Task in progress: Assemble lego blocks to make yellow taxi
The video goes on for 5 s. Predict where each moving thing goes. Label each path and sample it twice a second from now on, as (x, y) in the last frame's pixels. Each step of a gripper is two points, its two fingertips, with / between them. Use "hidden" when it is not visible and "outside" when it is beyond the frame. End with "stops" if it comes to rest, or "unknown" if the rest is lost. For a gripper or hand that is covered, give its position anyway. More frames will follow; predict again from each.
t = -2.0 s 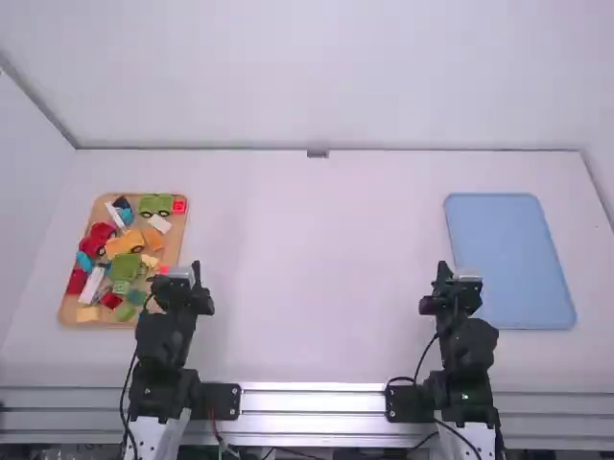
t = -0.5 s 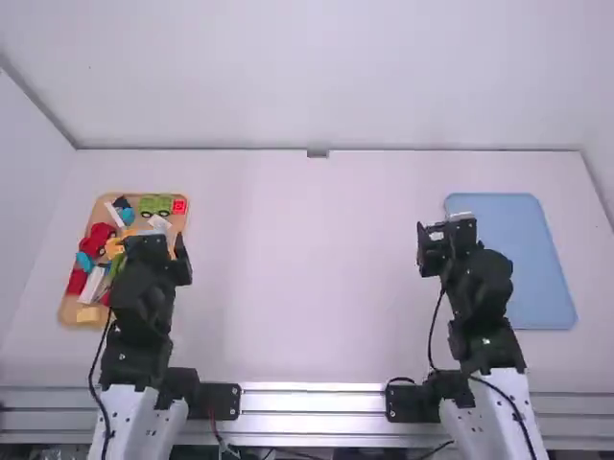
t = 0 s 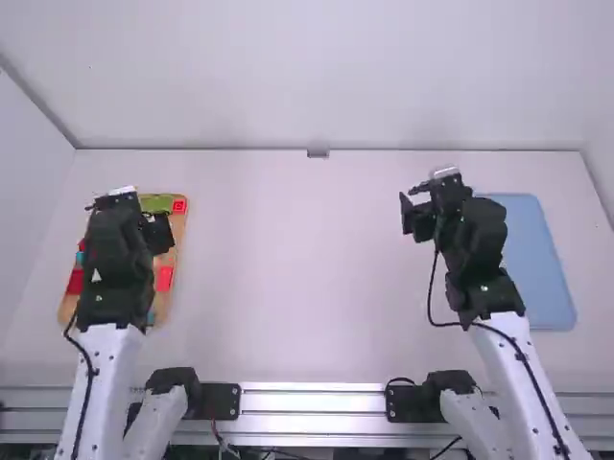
robot's left gripper: (112, 224)/(154, 214) (82, 214)/(130, 200) (80, 222)/(124, 207) (85, 228)/(125, 211) (74, 238)/(113, 228) (87, 226)/(118, 240) (86, 225)/(107, 250) (92, 229)/(108, 255) (103, 236)/(116, 259) (111, 237)/(123, 257) (113, 240)/(124, 260)
robot's right gripper: (401, 193)/(440, 181) (393, 178)/(438, 162) (392, 176)/(437, 160) (392, 176)/(437, 160) (387, 177)/(432, 160) (387, 178)/(432, 160) (387, 174)/(432, 159) (386, 171)/(431, 159) (368, 168)/(413, 150) stops

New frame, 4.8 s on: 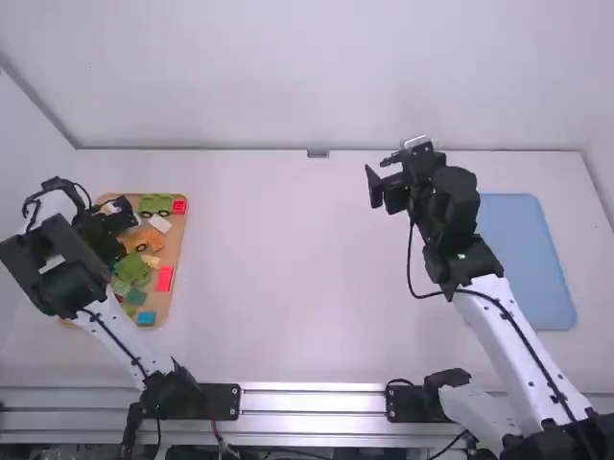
yellow wheeled car base: (130, 241) (129, 241) (132, 240) (135, 240) (137, 236) (158, 224) (224, 227) (296, 260) (311, 278) (320, 288) (310, 282)
robot's left gripper: (114, 239)/(125, 260) (111, 235)/(123, 253) (115, 239)/(126, 257) (119, 243)/(128, 260) (120, 237)/(130, 251) (131, 220)/(143, 235) (215, 217)/(219, 235) (289, 250)/(287, 269) (306, 267)/(307, 287) (304, 273)/(307, 304) (290, 242)/(298, 276)
robot's right gripper: (368, 166)/(414, 149) (368, 165)/(414, 148) (368, 165)/(414, 148) (368, 165)/(414, 148) (367, 165)/(413, 147) (367, 166)/(413, 148) (353, 174)/(397, 152) (348, 178)/(390, 152) (366, 172)/(410, 149) stops

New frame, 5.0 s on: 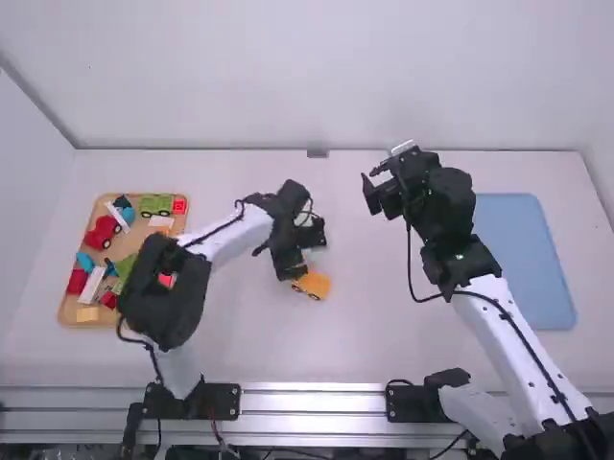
robot's left gripper: (290, 242)/(298, 276) (205, 163)/(237, 191) (109, 186)/(156, 181) (108, 217)/(147, 191) (50, 280)/(76, 238) (45, 306)/(64, 262) (67, 309)/(80, 282) (73, 315)/(83, 293) (80, 320)/(89, 299) (83, 321)/(91, 302) (85, 323)/(93, 304)
robot's right gripper: (364, 174)/(408, 152) (364, 174)/(408, 151) (365, 172)/(409, 149) (367, 169)/(411, 145) (372, 171)/(415, 145) stops

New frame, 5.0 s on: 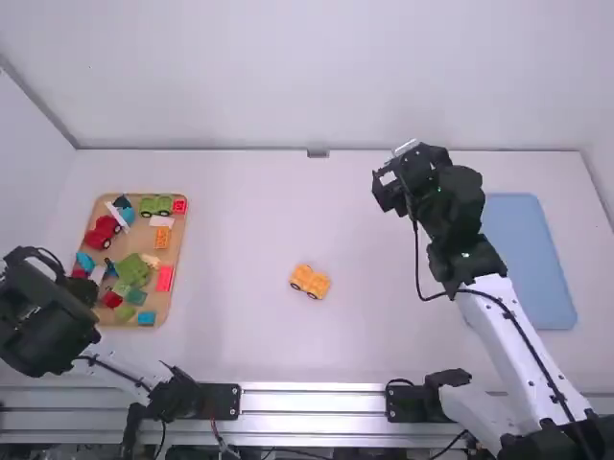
robot's left gripper: (85, 323)/(93, 304) (87, 323)/(94, 305) (85, 320)/(91, 305) (85, 320)/(90, 308) (80, 316)/(85, 307) (95, 248)/(104, 239) (224, 224)/(233, 229) (265, 257)/(266, 267) (268, 269)/(268, 279) (268, 261)/(267, 295) (266, 194)/(267, 231)

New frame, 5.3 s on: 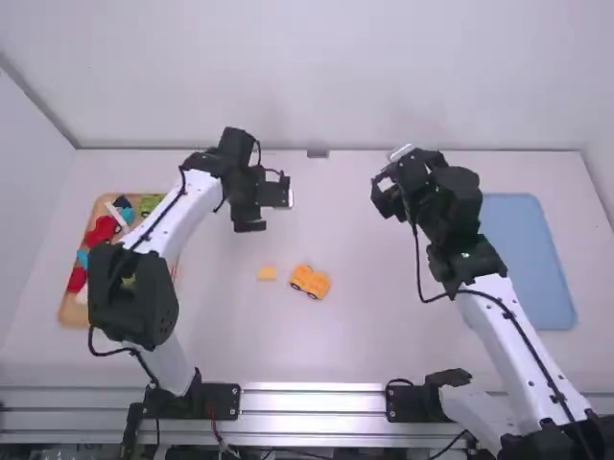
robot's left gripper: (263, 189)/(263, 227) (246, 204)/(248, 241) (275, 226)/(275, 263) (264, 236)/(268, 271) (261, 238)/(269, 271) (265, 254)/(269, 288) (269, 256)/(272, 281) (269, 262)/(272, 283) (269, 263)/(271, 283) stops
robot's right gripper: (374, 180)/(415, 152) (339, 216)/(365, 178) (307, 245)/(329, 209) (304, 271)/(321, 236) (302, 281)/(323, 247) (314, 287)/(338, 256) (321, 277)/(346, 247) (320, 277)/(345, 247) (319, 273)/(343, 243) (321, 268)/(347, 239) (321, 268)/(346, 239)

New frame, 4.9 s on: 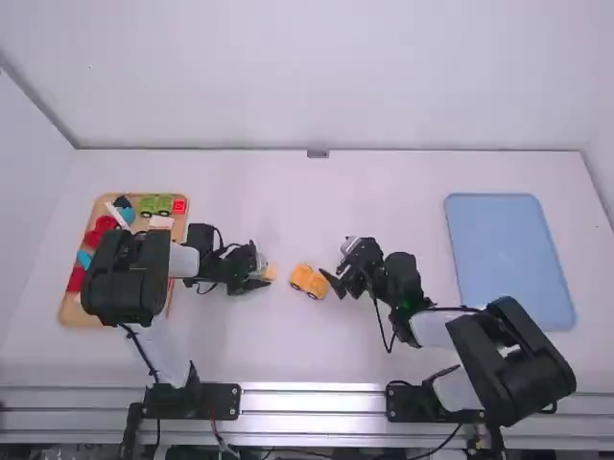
light yellow brick: (267, 273) (267, 270) (269, 264) (280, 257) (289, 244) (290, 222) (294, 225) (299, 245) (304, 264) (306, 269) (306, 269)
robot's left gripper: (267, 266)/(269, 283) (267, 267)/(268, 278) (265, 254)/(266, 265) (278, 247)/(279, 258) (290, 240)/(290, 252) (291, 217)/(292, 229) (290, 210)/(291, 221) (295, 237)/(297, 248) (303, 257)/(304, 268) (308, 264)/(309, 275) (307, 266)/(308, 276)
robot's right gripper: (321, 268)/(347, 239) (321, 268)/(346, 239) (316, 272)/(340, 241) (310, 286)/(335, 256) (310, 291)/(335, 263) (310, 288)/(332, 261) (317, 285)/(337, 255) (329, 281)/(337, 249) (329, 286)/(333, 251) (328, 294)/(331, 260) (319, 292)/(320, 258)

